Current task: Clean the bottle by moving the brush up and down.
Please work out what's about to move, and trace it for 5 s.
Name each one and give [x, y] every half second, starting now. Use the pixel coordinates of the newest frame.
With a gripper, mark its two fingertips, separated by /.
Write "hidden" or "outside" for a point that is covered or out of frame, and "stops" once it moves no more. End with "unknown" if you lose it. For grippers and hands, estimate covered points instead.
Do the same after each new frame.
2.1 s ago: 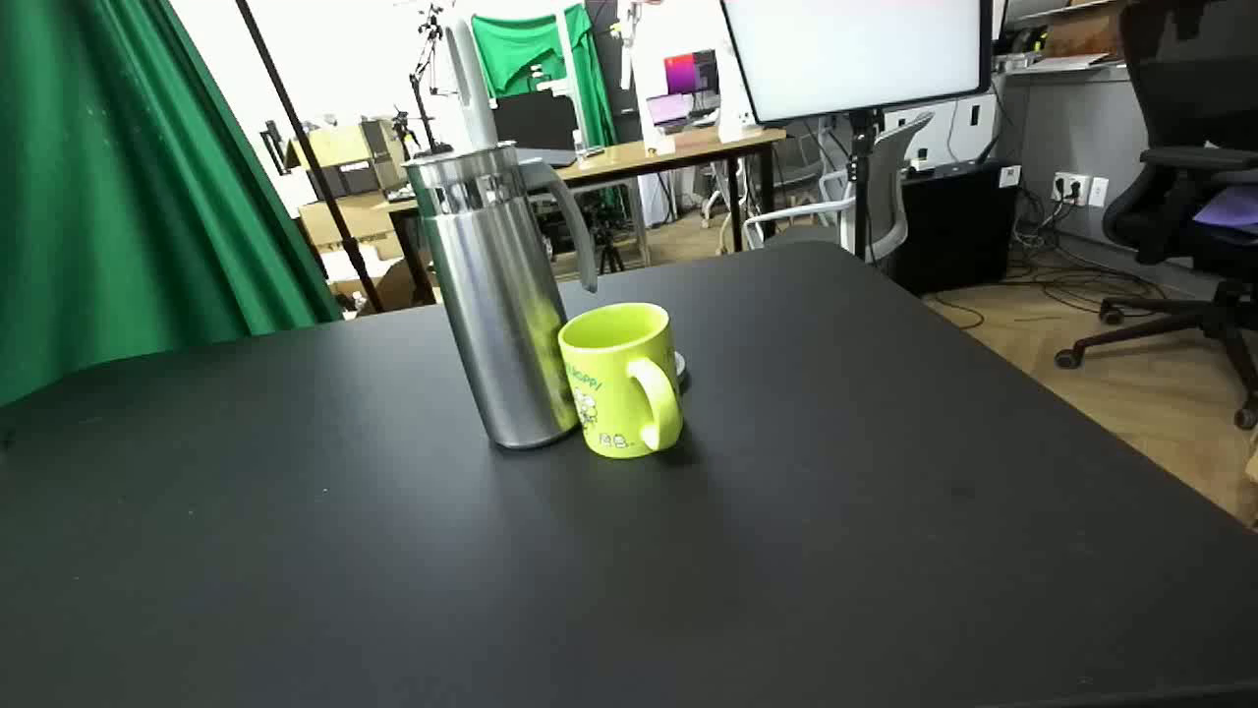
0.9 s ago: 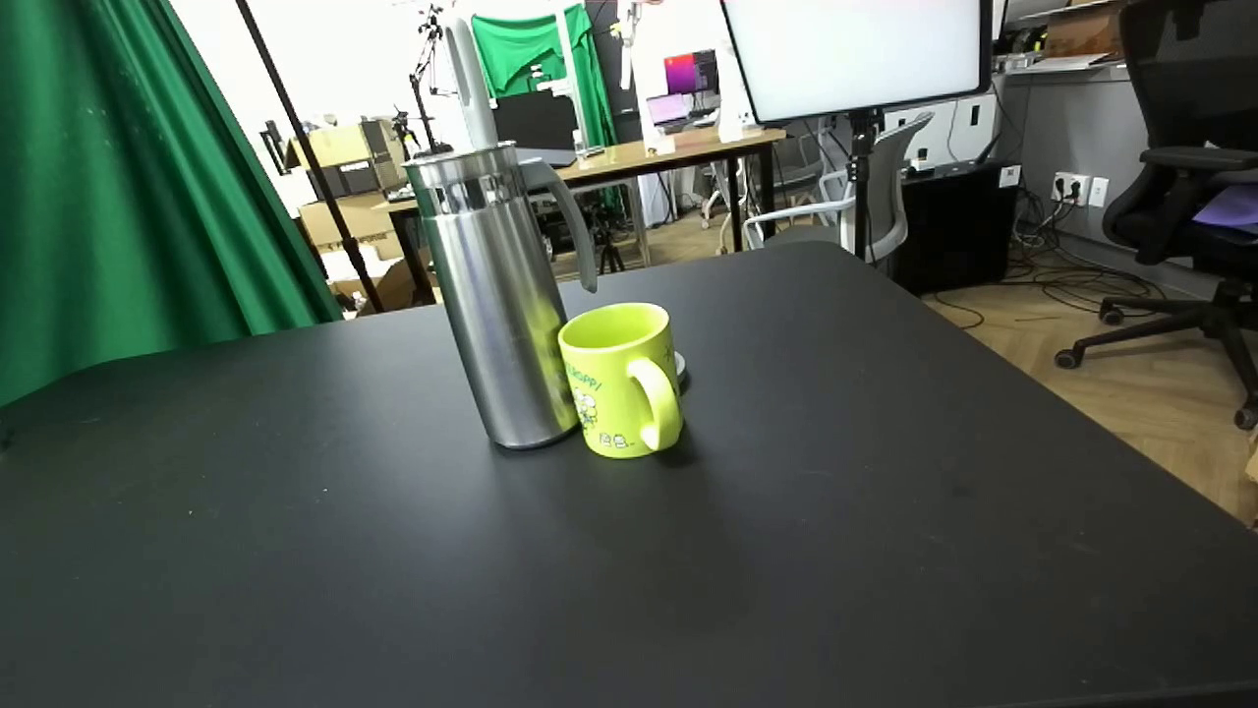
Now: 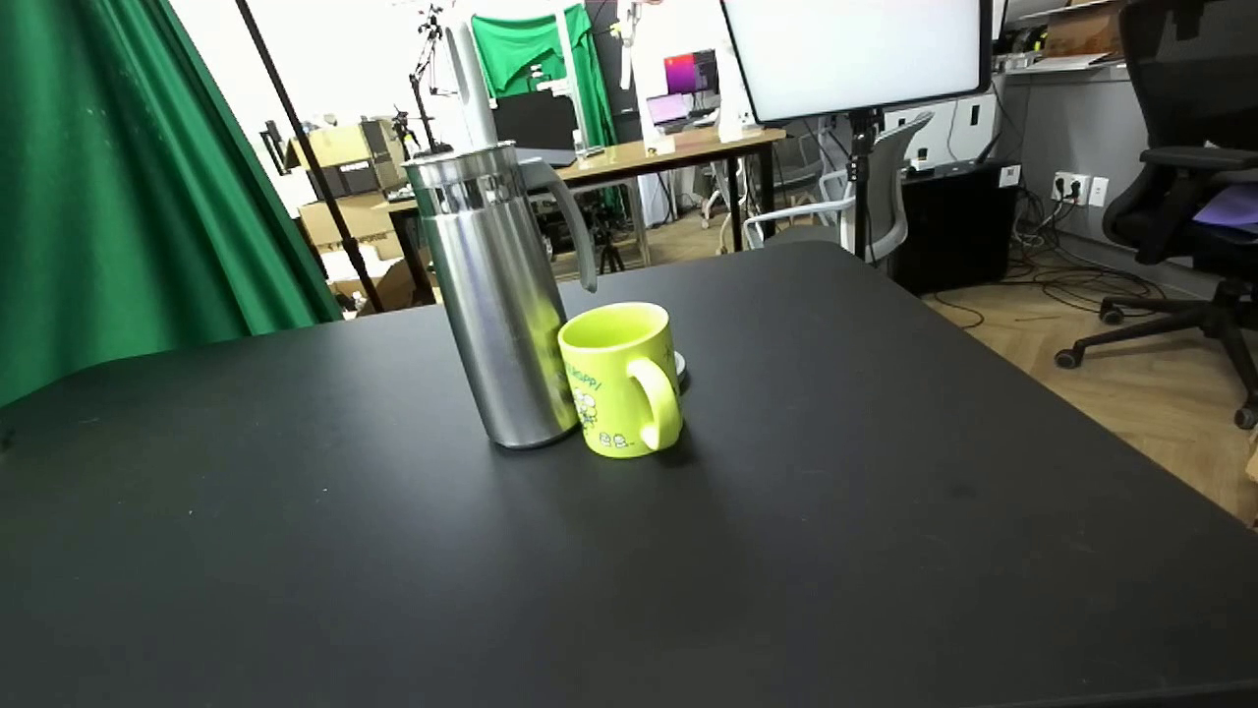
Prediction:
gray bottle brush: [491, 226] [491, 226] [491, 226] [491, 226] [491, 226] [491, 226] [485, 228] [457, 166] [421, 81] [449, 141] [481, 200]
black robot gripper: outside outside outside [380, 26]/[515, 15] [406, 79]/[524, 61] [453, 123]/[514, 111] [461, 115]/[492, 108] outside outside outside [469, 70]/[494, 64]

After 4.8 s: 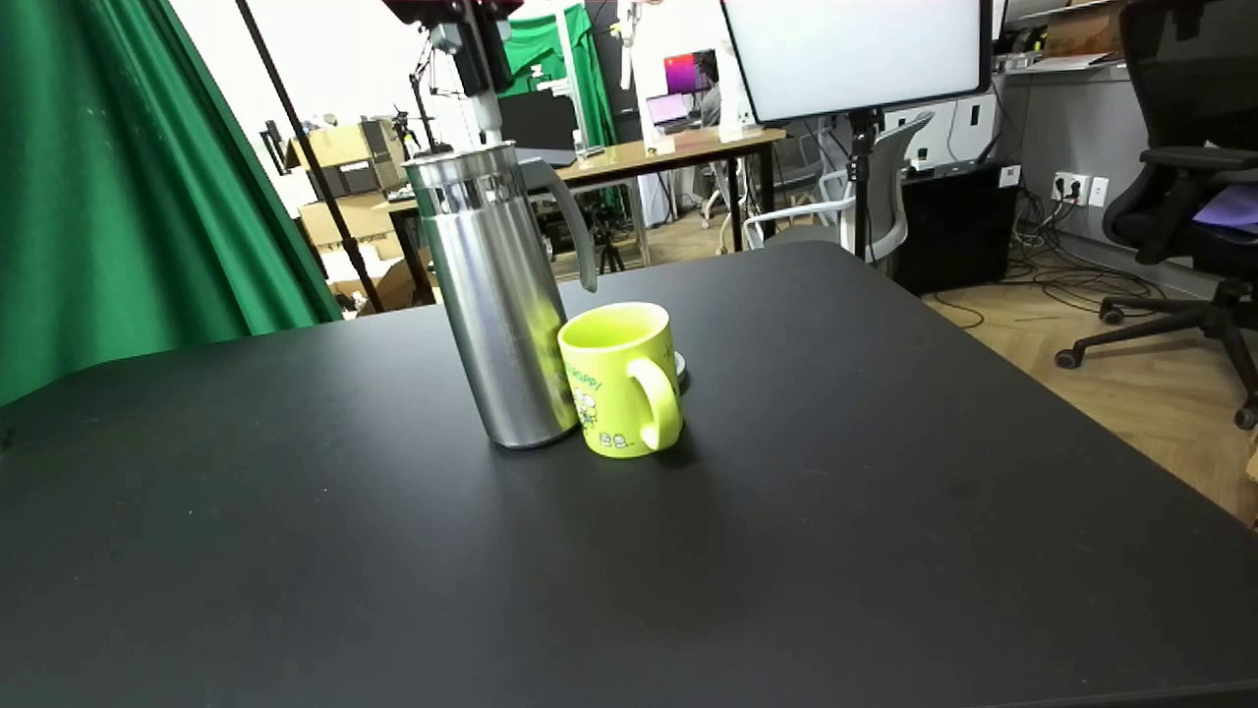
gray bottle brush: [489, 220] [469, 169] [477, 175] [486, 185] [487, 211] [434, 127] [429, 119] [456, 171] [482, 222] [482, 212] [472, 178]
black robot gripper: [480, 92]/[503, 87] [454, 35]/[479, 29] [460, 48]/[485, 42] [469, 65]/[493, 59] [465, 92]/[488, 86] outside outside outside [466, 126]/[489, 120] [460, 97]/[484, 91] [452, 57]/[477, 51]

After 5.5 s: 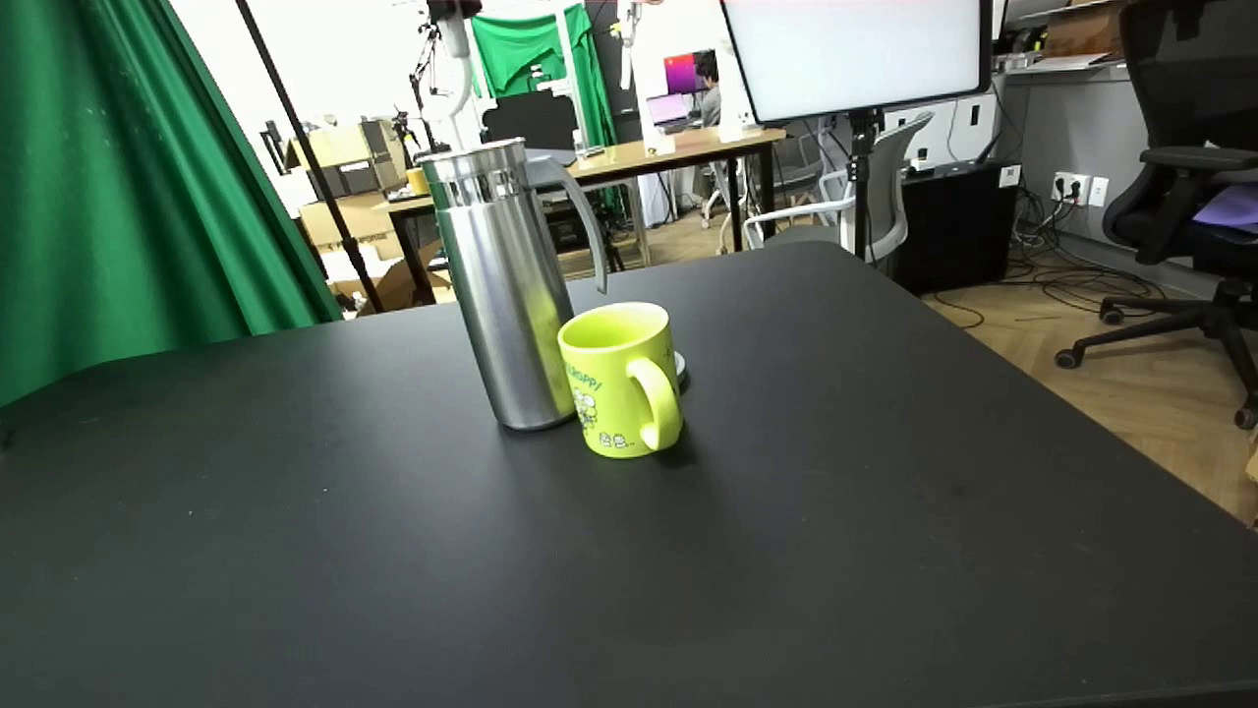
gray bottle brush: [462, 147] [484, 212] [469, 180] [452, 142] [438, 108] [427, 79] [416, 49] [431, 101] [455, 173] [475, 235] [462, 228]
black robot gripper: [444, 20]/[470, 14] [472, 97]/[496, 91] [457, 63]/[480, 59] [439, 20]/[462, 19] outside outside outside outside [417, 29]/[450, 24] [419, 67]/[470, 65] outside

